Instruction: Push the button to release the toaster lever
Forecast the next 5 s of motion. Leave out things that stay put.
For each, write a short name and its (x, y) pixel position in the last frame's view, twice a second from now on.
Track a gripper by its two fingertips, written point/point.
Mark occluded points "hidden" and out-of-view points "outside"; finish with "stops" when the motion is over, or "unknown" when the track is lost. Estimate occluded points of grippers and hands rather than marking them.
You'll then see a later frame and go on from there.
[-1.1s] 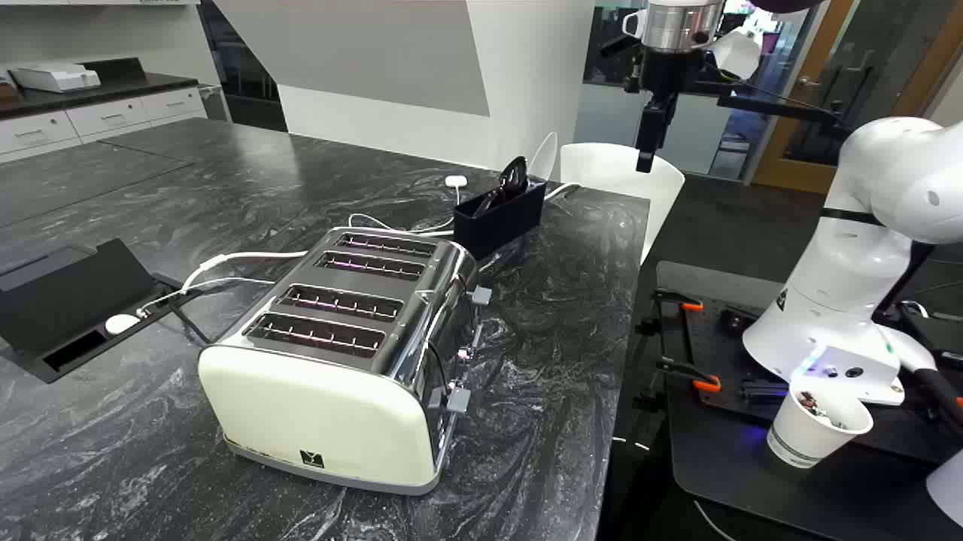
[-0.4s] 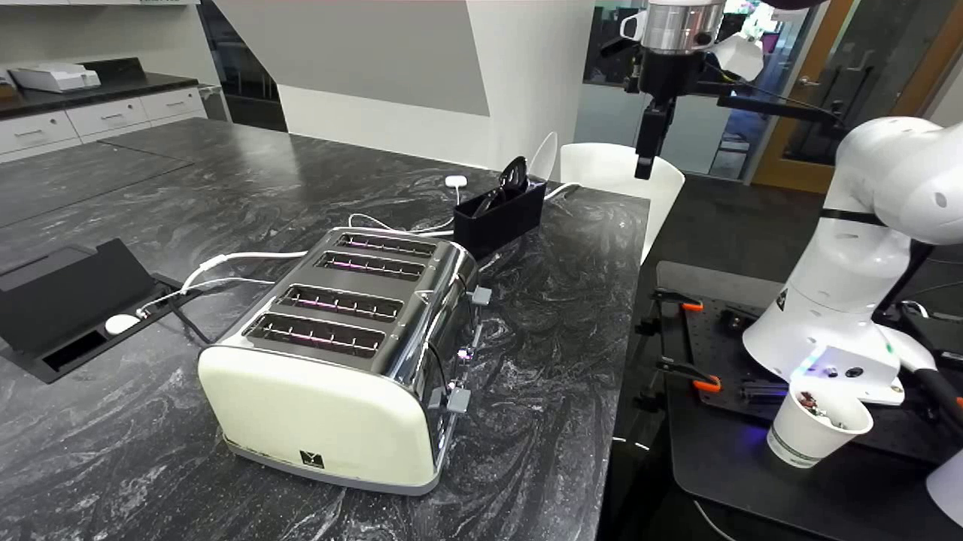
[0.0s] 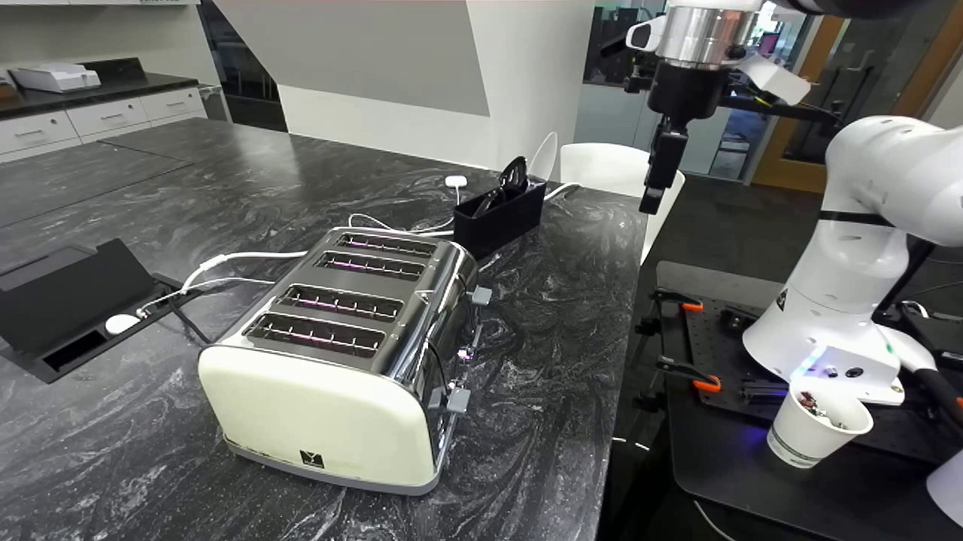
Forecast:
gripper: (648, 187)/(646, 211) (606, 243)/(594, 276) (577, 299)/(567, 349) (558, 321)/(546, 376) (552, 328)/(537, 387) (524, 350)/(500, 414) (493, 405)/(477, 447) (477, 446)/(476, 449) (469, 447)/(468, 448) (465, 445)/(464, 445) (458, 446)/(458, 446)

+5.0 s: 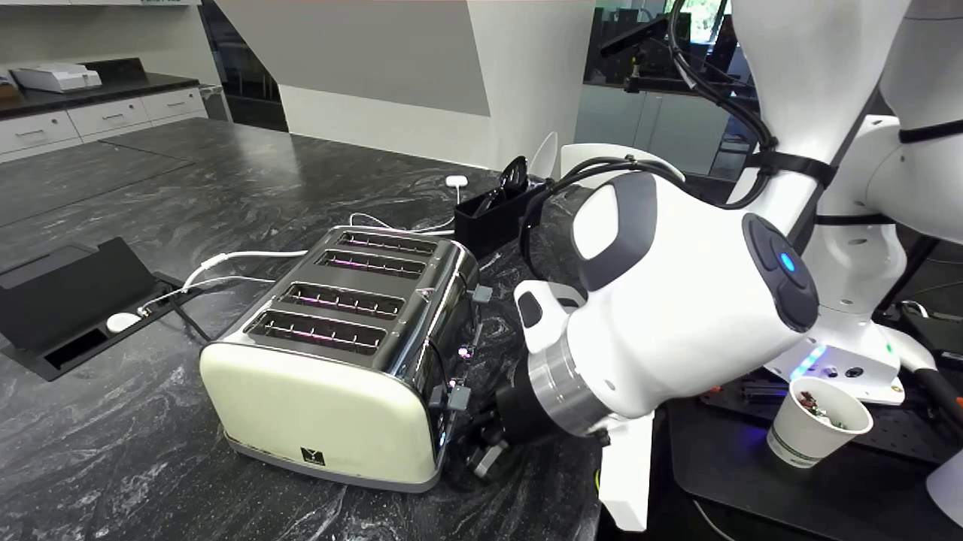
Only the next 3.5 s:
grey toaster lever: (457, 400) (457, 400) (457, 400) (457, 391) (457, 378) (457, 366) stops
gripper: (458, 446)/(458, 446) (453, 452)/(453, 453) (449, 454)/(449, 454) (451, 451)/(450, 452) (451, 449)/(450, 450) (451, 445)/(450, 446) (453, 441)/(452, 441) (526, 426)/(526, 426)

